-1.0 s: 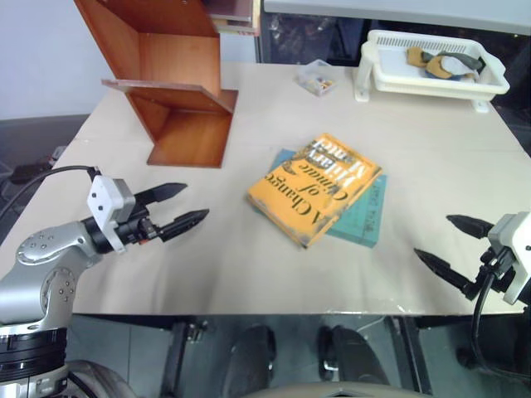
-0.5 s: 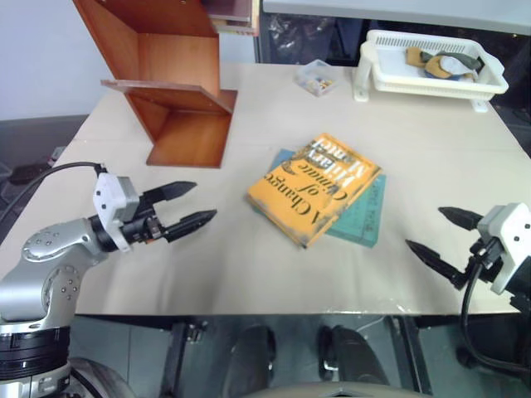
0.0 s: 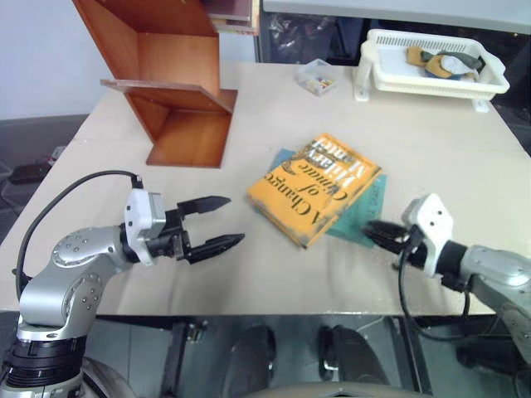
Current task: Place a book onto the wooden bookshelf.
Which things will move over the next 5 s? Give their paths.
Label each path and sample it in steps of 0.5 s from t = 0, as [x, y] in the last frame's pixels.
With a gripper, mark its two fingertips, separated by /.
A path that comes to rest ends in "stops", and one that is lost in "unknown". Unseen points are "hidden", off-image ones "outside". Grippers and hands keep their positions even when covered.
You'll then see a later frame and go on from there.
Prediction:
orange hardcover book: [314, 187] [314, 187] [314, 187] [319, 177] [327, 158] [326, 158] [323, 159] [319, 166] [316, 172] [316, 172] [314, 167]
teal book: [324, 196] [324, 196] [324, 196] [327, 188] [334, 172] stops
left gripper: [231, 200]/[245, 235] [230, 206]/[243, 242] [233, 209]/[247, 245] [233, 208]/[248, 244] [234, 206]/[249, 242] [236, 206]/[253, 240] [238, 209]/[256, 243] [243, 207]/[262, 238] [251, 213]/[270, 235] [302, 209]/[310, 201] [278, 178]/[285, 167]
right gripper: [368, 222]/[363, 230] [329, 235]/[328, 240] [339, 250]/[339, 255] [326, 231]/[325, 235] [328, 200]/[326, 204] [354, 153]/[352, 157] [370, 149]/[366, 156] [377, 178]/[361, 203] [381, 216]/[355, 253] [390, 213]/[361, 249] [397, 202]/[364, 237]

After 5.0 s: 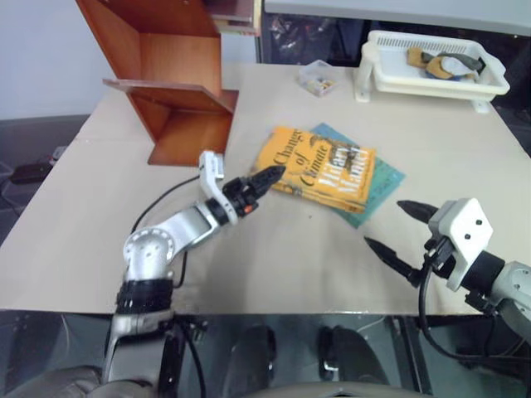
orange hardcover book: [314, 167] [319, 163] [321, 163] [321, 163] [314, 162] [314, 115] [282, 51] [183, 34] [159, 72] [154, 80] [154, 80]
left gripper: [278, 178]/[285, 167] [278, 172]/[282, 163] [301, 177]/[309, 165] [303, 176]/[309, 163] [297, 175]/[300, 167] [282, 135]/[287, 134] [248, 61]/[254, 72] [181, 25]/[184, 38] [173, 57]/[174, 73] [185, 98]/[194, 125] [216, 163]/[241, 185]
right gripper: [397, 202]/[364, 237] [388, 201]/[356, 235] [379, 191]/[346, 226] [379, 188]/[344, 223] [382, 190]/[346, 225] [382, 184]/[348, 219] [380, 169]/[348, 205] [368, 144]/[339, 182] [361, 115]/[330, 157] [370, 142]/[339, 179] [387, 194]/[357, 224]

